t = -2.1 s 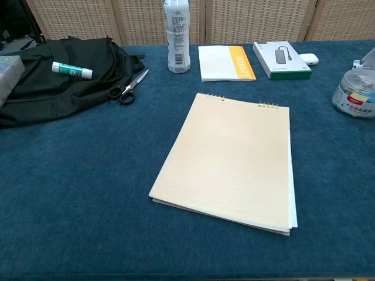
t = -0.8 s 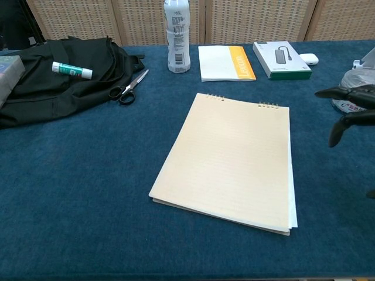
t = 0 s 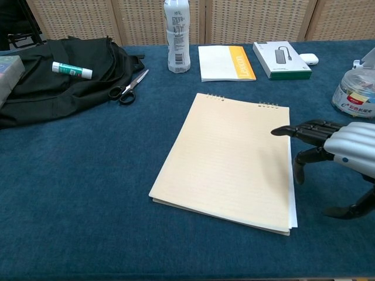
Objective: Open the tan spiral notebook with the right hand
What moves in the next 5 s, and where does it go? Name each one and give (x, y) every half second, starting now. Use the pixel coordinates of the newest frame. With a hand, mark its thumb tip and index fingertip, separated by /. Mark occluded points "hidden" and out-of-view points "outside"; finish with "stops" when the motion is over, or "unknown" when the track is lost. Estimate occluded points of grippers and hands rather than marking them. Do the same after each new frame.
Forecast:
tan spiral notebook: (230, 162) (230, 162) (230, 161) (221, 158) (220, 157) (219, 157) (219, 157) (219, 156) (217, 165) (212, 189) (207, 210)
silver and black robot hand: (325, 212)/(300, 183) (311, 218)/(289, 191) (293, 224)/(271, 194) (275, 211)/(251, 183) (269, 184)/(240, 158) (263, 159)/(237, 138) (253, 155)/(236, 139) (235, 141)/(231, 127) (236, 159)/(233, 150) (238, 193)/(233, 186) (242, 235)/(230, 222)

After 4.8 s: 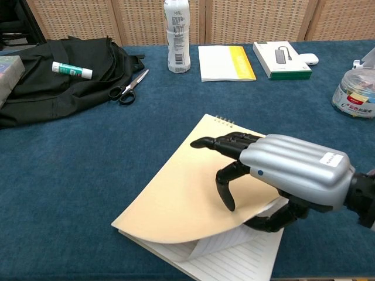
tan spiral notebook: (209, 204) (206, 218) (203, 207) (206, 166) (213, 138) (223, 124) (232, 125) (233, 130) (228, 143) (226, 150) (226, 150)
silver and black robot hand: (242, 221)/(232, 210) (243, 256)/(226, 242) (219, 200)/(209, 180) (231, 132)/(227, 115) (250, 83)/(252, 70) (277, 47)/(281, 39) (298, 37)/(303, 30) (292, 46)/(305, 22) (340, 46)/(339, 14) outside (374, 102)/(367, 66)

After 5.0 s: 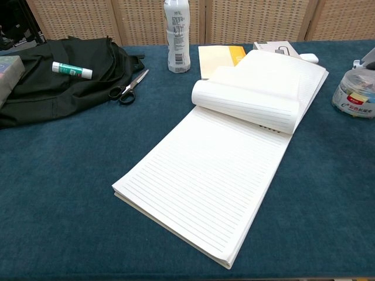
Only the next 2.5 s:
silver and black robot hand: (374, 102)/(367, 66) (316, 109)/(275, 82) (263, 131)/(225, 110) (252, 119)/(225, 101) (274, 102)/(247, 53) outside

